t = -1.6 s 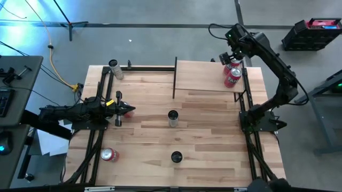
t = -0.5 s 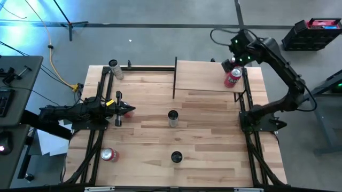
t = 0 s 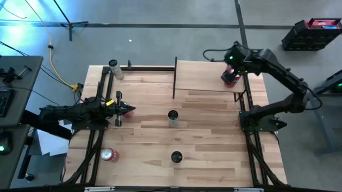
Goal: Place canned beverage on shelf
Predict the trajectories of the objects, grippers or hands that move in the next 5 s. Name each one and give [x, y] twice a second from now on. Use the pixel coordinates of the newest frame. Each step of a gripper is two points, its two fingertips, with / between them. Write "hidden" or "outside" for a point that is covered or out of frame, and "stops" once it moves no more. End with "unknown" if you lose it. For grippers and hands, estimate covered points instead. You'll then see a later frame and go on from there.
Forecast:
robot's right gripper: [226, 74]/[236, 65] [230, 74]/[240, 64] [229, 70]/[240, 61] [231, 67]/[242, 58] [233, 69]/[243, 60] [232, 69]/[243, 60] [236, 74]/[247, 67] [233, 76]/[245, 69] [232, 80]/[244, 73] [230, 81]/[242, 75] [231, 76]/[244, 70]

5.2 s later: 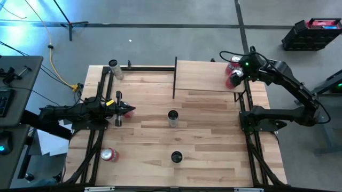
robot's right gripper: [233, 76]/[246, 69] [230, 75]/[241, 68] [236, 88]/[236, 75] [210, 118]/[205, 103] [189, 136]/[187, 118] [177, 140]/[174, 122] [175, 138]/[173, 121] [175, 133]/[177, 116] [169, 120]/[175, 105] [168, 116]/[174, 102] [169, 118]/[175, 105]

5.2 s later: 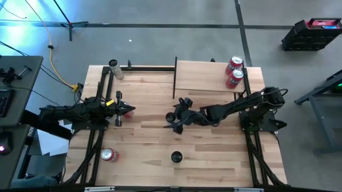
slim silver can with black top: [172, 120] [172, 118] [173, 118] [172, 118] [176, 114] [195, 93] [198, 76] [195, 68] [193, 68] [194, 69] [194, 70]
robot's right gripper: [168, 120]/[174, 107] [167, 120]/[171, 106] [169, 122]/[173, 108] [169, 119]/[172, 110] [175, 119]/[175, 109] [195, 97]/[192, 86] [200, 66]/[199, 57] [194, 67]/[193, 59] [192, 65]/[192, 57] [192, 69]/[191, 61] [194, 70]/[193, 60]

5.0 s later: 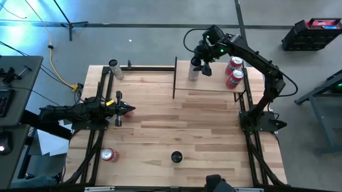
slim silver can with black top: [194, 70] [194, 69] [194, 69] [194, 69] [195, 68] [195, 68] [195, 68] [196, 68] [198, 68] [201, 68] [201, 68]
robot's right gripper: [194, 70]/[193, 60] [195, 67]/[195, 56] [181, 70]/[184, 57] [187, 77]/[189, 69] [183, 72]/[184, 65] [177, 81]/[178, 74] [175, 81]/[175, 74] [183, 73]/[182, 68] [192, 75]/[192, 69] [193, 80]/[194, 73] [189, 88]/[194, 83]

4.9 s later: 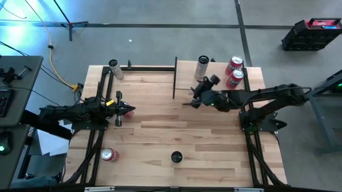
robot's right gripper: [191, 87]/[196, 81] [187, 82]/[191, 79] [193, 75]/[197, 74] [194, 74]/[198, 74] [185, 76]/[189, 75] [182, 75]/[187, 74] [185, 70]/[188, 69] [192, 68]/[192, 68] [193, 65]/[193, 65] [196, 62]/[196, 62] [200, 62]/[200, 62]

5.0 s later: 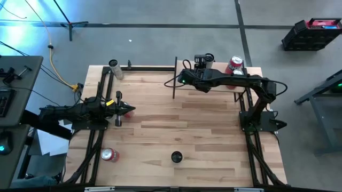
slim silver can with black top: [207, 65] [211, 64] [211, 64] [211, 64] [212, 64] [214, 64] [216, 64] stops
robot's right gripper: [200, 62]/[200, 62] [203, 64]/[203, 64] [199, 63]/[199, 63] [197, 57]/[197, 57] [204, 61]/[204, 61] [206, 62]/[206, 62] [209, 64]/[209, 64] [211, 64]/[211, 64] [212, 64]/[212, 64] [208, 70]/[208, 70] [222, 68]/[222, 68]

